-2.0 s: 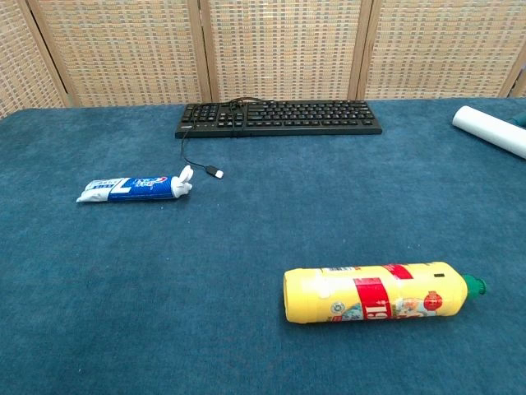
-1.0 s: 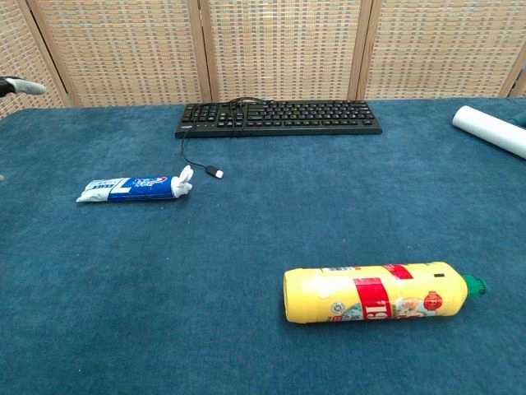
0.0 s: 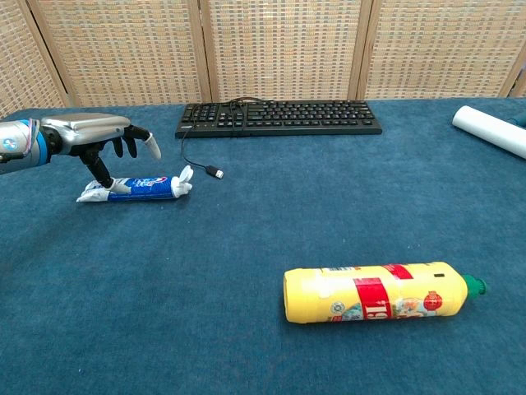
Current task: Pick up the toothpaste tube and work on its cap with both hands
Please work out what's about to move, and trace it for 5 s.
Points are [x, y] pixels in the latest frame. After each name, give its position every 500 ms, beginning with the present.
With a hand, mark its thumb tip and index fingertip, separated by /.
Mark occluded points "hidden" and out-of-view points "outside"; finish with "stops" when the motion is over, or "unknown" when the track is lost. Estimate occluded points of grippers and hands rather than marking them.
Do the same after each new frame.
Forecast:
blue and white toothpaste tube: [136, 188] [136, 188] [135, 190] [134, 187] [131, 179] [153, 136] [200, 109] [244, 103] [279, 103] [310, 104] [330, 101]
left robot hand: [129, 190]/[159, 157] [138, 202]/[160, 176] [139, 206]/[156, 180] [144, 197]/[154, 176] [142, 187]/[151, 164] [162, 144]/[168, 117] [208, 118]/[210, 87] [253, 112]/[256, 79] [288, 112]/[288, 79] [319, 112]/[316, 80] [340, 108]/[335, 76]

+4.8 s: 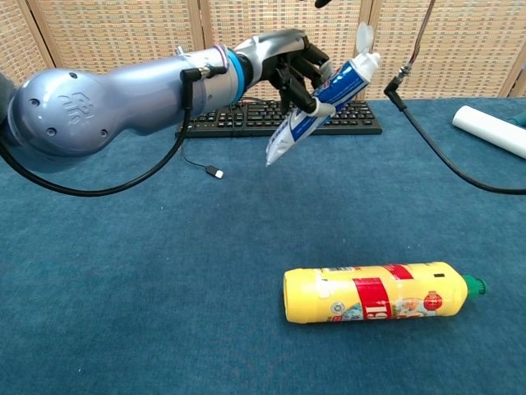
blue and white toothpaste tube: [324, 103] [339, 97] [343, 89] [344, 80] [344, 76] [344, 72] [340, 69] [279, 87] [180, 149] [171, 191] [169, 200]
left robot hand: [334, 110]/[329, 78] [350, 105]/[345, 72] [351, 98]/[344, 66] [351, 90]/[342, 58] [354, 85]/[343, 53] [358, 77]/[346, 45] [357, 71]/[343, 39] [292, 92]/[289, 58] [191, 158]/[202, 130] [171, 192]/[204, 149] [119, 128]/[136, 35]
right robot hand: outside [305, 16]/[288, 8] [319, 22]/[294, 7] [335, 25]/[303, 4] [340, 22]/[311, 0] [344, 16]/[326, 4] [347, 19]/[332, 10] outside [502, 7]/[483, 2] outside outside

